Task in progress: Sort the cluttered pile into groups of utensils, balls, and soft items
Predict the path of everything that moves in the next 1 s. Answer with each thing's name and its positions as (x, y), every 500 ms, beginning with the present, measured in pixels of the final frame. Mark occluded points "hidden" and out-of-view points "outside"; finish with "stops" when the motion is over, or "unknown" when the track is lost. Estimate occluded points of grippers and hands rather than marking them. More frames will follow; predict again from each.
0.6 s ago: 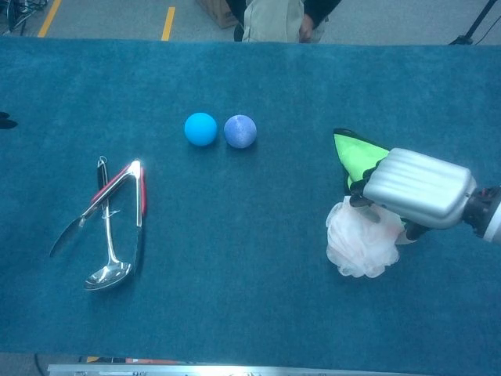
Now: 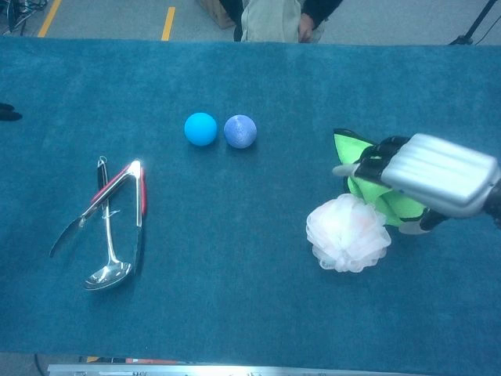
robot's left hand: (1, 147) outside outside
robot's right hand: (382, 199) (478, 134) outside

